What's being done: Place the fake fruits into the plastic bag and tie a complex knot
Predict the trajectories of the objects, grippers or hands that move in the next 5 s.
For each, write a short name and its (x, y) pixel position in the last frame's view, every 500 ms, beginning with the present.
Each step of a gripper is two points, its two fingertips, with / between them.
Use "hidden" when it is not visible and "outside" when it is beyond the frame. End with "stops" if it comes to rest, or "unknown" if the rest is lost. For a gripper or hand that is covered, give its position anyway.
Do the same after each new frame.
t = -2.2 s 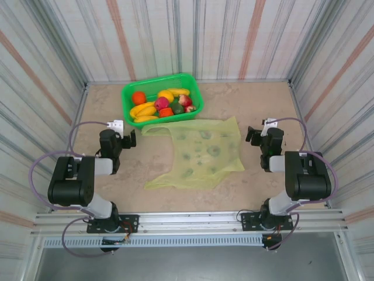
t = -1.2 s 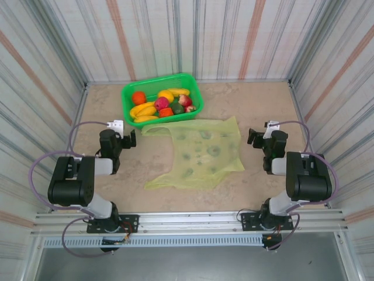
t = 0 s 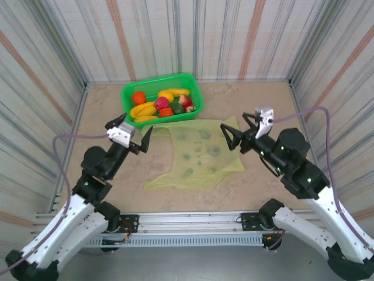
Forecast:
yellow-green plastic bag: (200, 153) (209, 151) (220, 148) (224, 145) (226, 140) (228, 137) (228, 135) (228, 132) (229, 134) (231, 141) (224, 137)
robot's left gripper: (127, 114)/(151, 126) (122, 147)/(144, 153) (127, 158)/(149, 163) (127, 159)/(148, 166) (130, 159)/(149, 166) (130, 159)/(149, 166) (130, 159)/(149, 166) (127, 157)/(146, 164) (161, 157)/(179, 165) (170, 150)/(186, 158) (174, 161)/(184, 167)
robot's right gripper: (221, 125)/(242, 115) (204, 162)/(215, 160) (226, 154)/(232, 154) (224, 128)/(234, 129) (214, 159)/(225, 161) (216, 176)/(229, 181) (220, 180)/(229, 184) (223, 177)/(223, 177) (228, 170)/(228, 170) (233, 174)/(233, 174) (230, 172)/(230, 172)

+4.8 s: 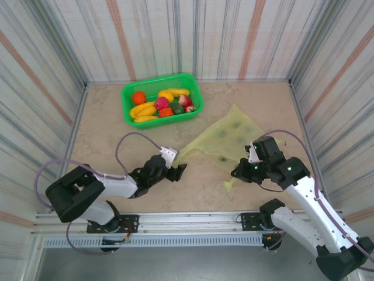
yellow-green plastic bag: (231, 141) (213, 132) (195, 123) (179, 123) (159, 147) (144, 156) (122, 153) (123, 145) (139, 130) (138, 133) (143, 137)
green plastic fruit basket: (162, 100) (162, 100) (162, 100) (162, 100) (163, 100) (178, 101) (233, 105) (224, 103) (228, 107) (232, 111) (233, 111)
round pink-red fruit: (162, 104) hidden hidden hidden (163, 104) (178, 105) (233, 108) (223, 106) (227, 111) hidden (230, 114)
round orange fruit: (138, 98) (138, 98) (138, 98) (138, 98) (139, 98) (154, 99) (209, 104) (196, 101) (200, 105) (203, 106) (203, 106)
oblong yellow fruit: (147, 112) (147, 112) (147, 112) (147, 112) (148, 112) (163, 113) (219, 117) (207, 114) (210, 118) (213, 121) (213, 121)
curved yellow banana: (140, 108) (140, 108) (140, 108) (140, 108) (141, 108) (157, 109) (212, 114) (201, 111) (204, 114) (206, 117) (206, 117)
robot's left gripper: (173, 157)/(186, 165) (178, 158)/(180, 159) (169, 134)/(169, 134) (146, 143)/(146, 143) (128, 134)/(128, 134) (117, 121)/(117, 121) (105, 120)/(105, 120) (120, 106)/(120, 106) (116, 96)/(116, 96) (121, 101)/(121, 101) (120, 101)/(120, 101)
robot's right gripper: (232, 174)/(232, 174) (228, 170)/(228, 170) (229, 154)/(232, 155) (216, 119)/(230, 122) (198, 93)/(212, 97) (216, 112)/(226, 115) (262, 109)/(274, 114) (227, 106)/(236, 108) (243, 119)/(246, 119) (190, 120)/(206, 118) (139, 142)/(155, 132)

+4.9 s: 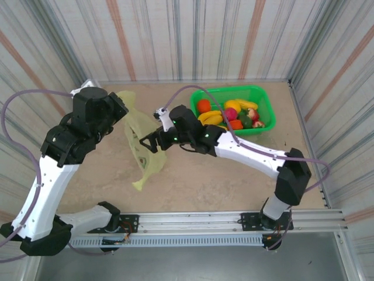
yellow-green plastic bag: (141, 139) (151, 126) (164, 126) (158, 131) (155, 119) (159, 118) (165, 127) (165, 134) (171, 141) (173, 141) (174, 144)
robot's left gripper: (120, 101)/(120, 101) (131, 111)/(131, 111) (133, 129)/(136, 130) (119, 140)/(141, 139) (131, 131)/(131, 131) (141, 116)/(141, 116) (150, 115)/(150, 115) (150, 116)/(150, 116) (149, 119)/(149, 119) stops
robot's right gripper: (142, 142)/(158, 131) (167, 125)/(167, 125) (173, 122)/(173, 122) (171, 117)/(171, 117) (172, 114)/(172, 114) (172, 107)/(175, 107) (166, 113)/(179, 113) (191, 97)/(204, 97) (219, 111)/(237, 116) (220, 113)/(238, 117) (225, 115)/(236, 118)

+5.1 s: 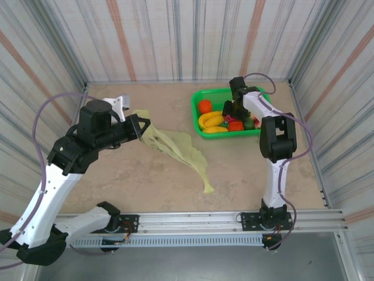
yellow-green plastic bag: (174, 145) (174, 148) (174, 149) (172, 149) (169, 142) (161, 140) (152, 142) (147, 149) (148, 152) stops
round pink-red fruit: (231, 117) (219, 102) (167, 156) (167, 159) (169, 150) (166, 144) (164, 146) (161, 150) (159, 151) stops
robot's left gripper: (149, 122)/(149, 122) (149, 123)/(149, 123) (148, 125)/(148, 125) (147, 131)/(147, 131) (152, 137)/(152, 137) (156, 142)/(156, 142) (160, 130)/(160, 130) (161, 133)/(161, 133) (159, 138)/(159, 138) (154, 136)/(154, 136) (154, 135)/(154, 135)
robot's right gripper: (225, 115)/(237, 118) (212, 103)/(223, 105) (164, 162)/(170, 154) (163, 160)/(172, 154) (166, 149)/(175, 145) (160, 146)/(170, 142) (153, 145)/(169, 143) (155, 145)/(173, 142) (159, 139)/(170, 138) (174, 128)/(184, 127) (203, 112)/(216, 114)

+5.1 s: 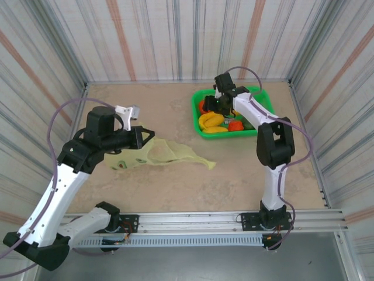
round orange fruit: (205, 107) (207, 108) (209, 109) (194, 120) (176, 135) (157, 149) (153, 152) (151, 154) stops
curved yellow banana: (208, 118) (210, 118) (213, 119) (214, 119) (215, 119) (216, 119) (216, 119) (216, 119) (216, 119) (216, 117) (216, 114)
robot's left gripper: (154, 134)/(154, 134) (154, 133)/(154, 133) (153, 134)/(153, 134) (152, 134)/(152, 134) (149, 136)/(149, 136) (148, 136)/(148, 136) stops
robot's right gripper: (203, 108)/(217, 111) (199, 104)/(214, 108) (202, 108)/(213, 111) (191, 106)/(202, 106) (165, 153)/(173, 147) (152, 155)/(160, 149) (138, 156)/(154, 150) (146, 151)/(161, 145) (171, 132)/(183, 127) (216, 115)/(232, 123) (211, 110)/(221, 125)

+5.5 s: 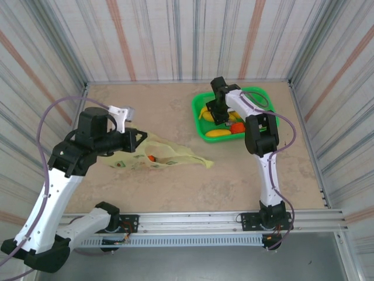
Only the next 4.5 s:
oblong yellow fruit: (215, 118) (203, 122) (189, 126) (176, 132) (168, 143) (162, 141) (150, 152) (150, 161) (152, 163) (152, 163)
robot's right gripper: (210, 112)/(216, 124) (213, 116)/(217, 124) (211, 103)/(216, 110) (169, 138)/(175, 135) (164, 147)/(170, 142) (157, 141)/(163, 135) (138, 157)/(146, 147) (144, 150)/(154, 140) (168, 143)/(177, 135) (212, 112)/(225, 116)

